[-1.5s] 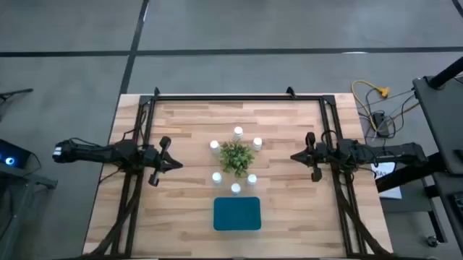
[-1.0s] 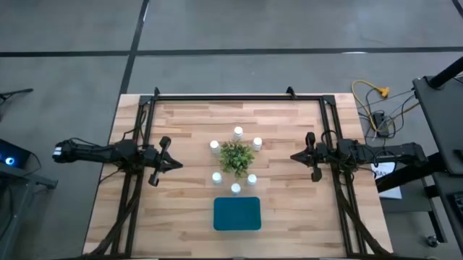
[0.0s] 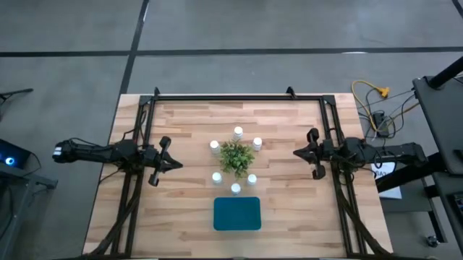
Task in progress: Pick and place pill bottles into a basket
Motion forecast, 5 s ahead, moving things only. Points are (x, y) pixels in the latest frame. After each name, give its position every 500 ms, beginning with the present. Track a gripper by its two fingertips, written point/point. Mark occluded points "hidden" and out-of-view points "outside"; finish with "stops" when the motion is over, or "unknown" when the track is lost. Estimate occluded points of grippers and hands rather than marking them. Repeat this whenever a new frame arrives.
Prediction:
robot's right gripper: (293, 152)/(293, 152) (294, 151)/(294, 151) (298, 138)/(298, 138) (287, 133)/(287, 133) (277, 129)/(278, 120) (270, 133)/(271, 122) (268, 133)/(271, 118) (270, 124)/(275, 108) (265, 123)/(269, 109) (260, 139)/(260, 126) (257, 141)/(258, 128)

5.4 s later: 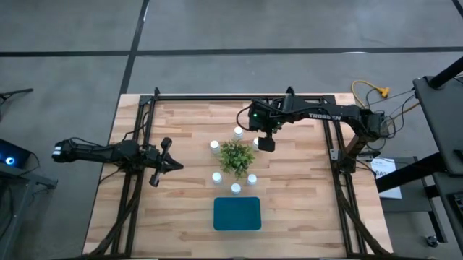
white pill bottle: (257, 144) (257, 144) (257, 144) (257, 144) (257, 144) (257, 144) (257, 144) (259, 142) (260, 148) (259, 160) (256, 177)
robot's right gripper: (259, 142)/(261, 128) (259, 141)/(261, 128) (258, 143)/(260, 130) (256, 147)/(257, 134) (256, 149)/(257, 137) (255, 149)/(256, 139) (255, 147)/(255, 142) (256, 146)/(257, 140) (259, 145)/(259, 139) (260, 165)/(260, 158) (257, 182)/(257, 175)

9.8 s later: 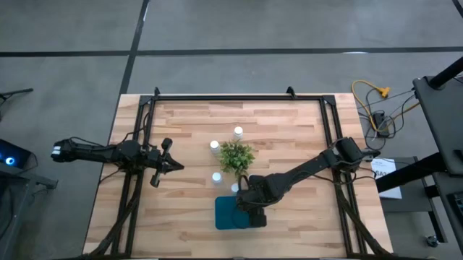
robot's right gripper: (251, 209)/(251, 200) (251, 208)/(251, 199) (251, 208)/(251, 199) (250, 208)/(251, 197) (250, 210)/(251, 196) (250, 208)/(250, 194) (252, 194)/(252, 182) (252, 184)/(253, 171) stops

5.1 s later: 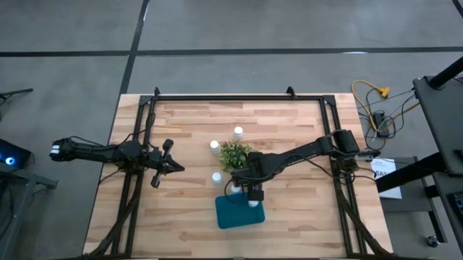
white pill bottle: hidden hidden hidden (251, 208) (251, 214) (252, 218) (252, 217) hidden hidden hidden hidden
robot's right gripper: (251, 182)/(251, 174) (252, 182)/(252, 175) (254, 178)/(254, 170) (254, 200)/(254, 192) (255, 214)/(255, 207) (254, 217)/(255, 210) (256, 216)/(256, 209) (256, 217)/(257, 210) (256, 215)/(256, 207) (259, 210)/(259, 202) (257, 211)/(258, 203)

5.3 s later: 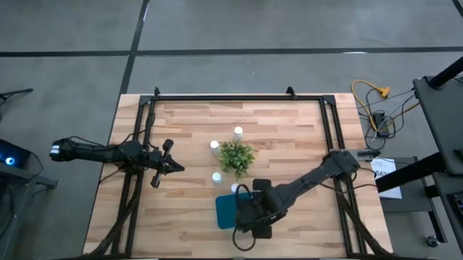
robot's right gripper: (258, 213)/(258, 205) (254, 218)/(255, 210) (254, 220)/(255, 213) (255, 221)/(255, 214) (255, 222)/(255, 215) (255, 223)/(255, 215) (254, 224)/(255, 215) (253, 225)/(254, 216) (254, 226)/(254, 215) (252, 225)/(253, 214) (246, 221)/(246, 209)

